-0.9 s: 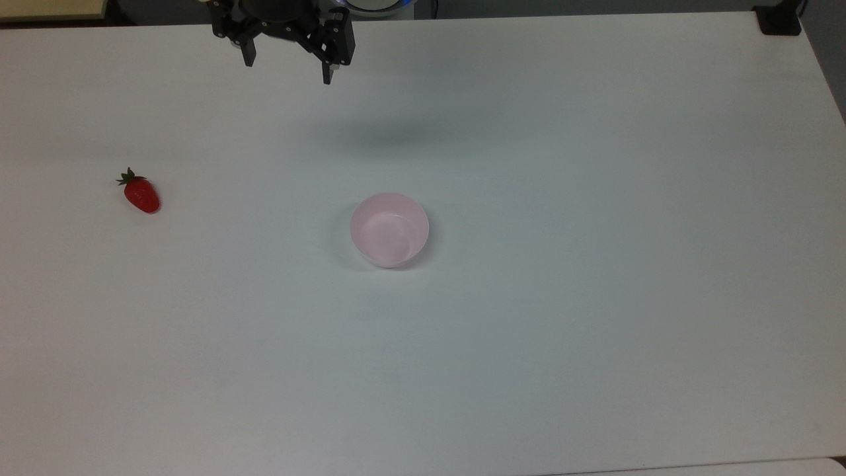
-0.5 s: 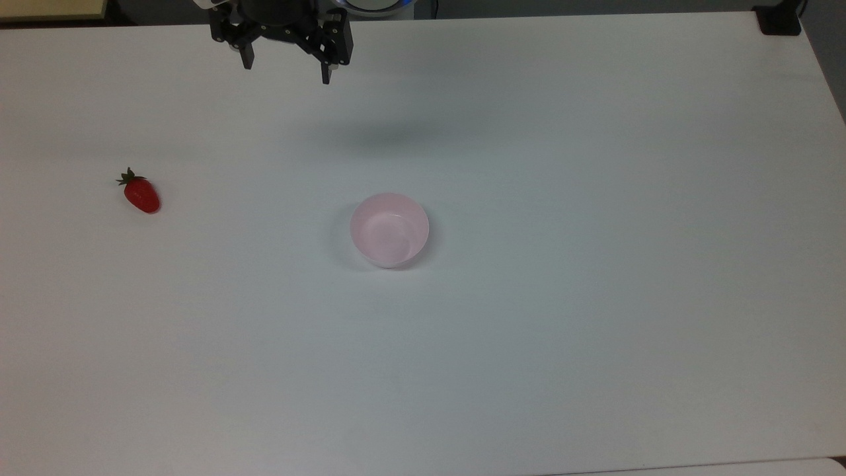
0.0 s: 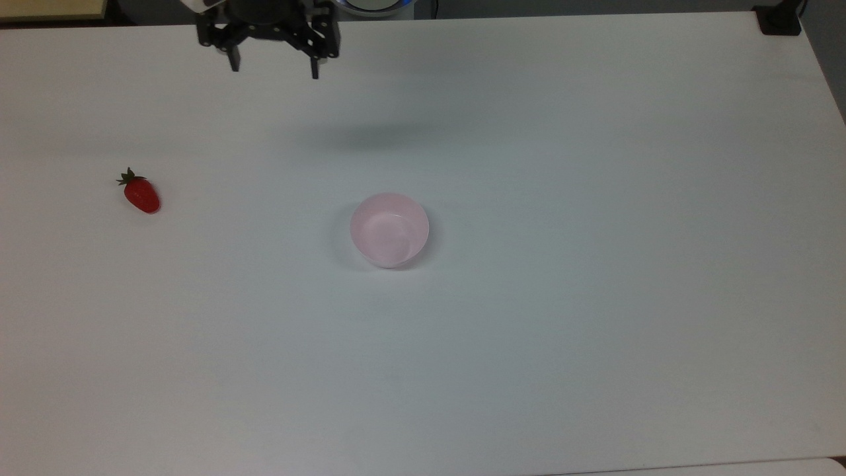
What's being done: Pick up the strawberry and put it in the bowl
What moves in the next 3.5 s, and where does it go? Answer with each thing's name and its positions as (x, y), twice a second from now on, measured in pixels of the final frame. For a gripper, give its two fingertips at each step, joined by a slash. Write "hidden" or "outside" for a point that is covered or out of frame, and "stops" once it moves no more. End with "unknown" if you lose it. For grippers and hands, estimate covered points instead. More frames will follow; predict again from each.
red strawberry: (140, 193) (140, 193) (140, 193) (140, 193) (140, 193) (142, 198) (211, 204) (266, 208)
gripper: (236, 66)/(307, 74) (162, 85)/(233, 83) (98, 134)/(166, 130) (102, 180)/(159, 172) (118, 196)/(158, 189) (127, 198)/(153, 194) (167, 209)/(195, 206) (317, 211)/(345, 206)

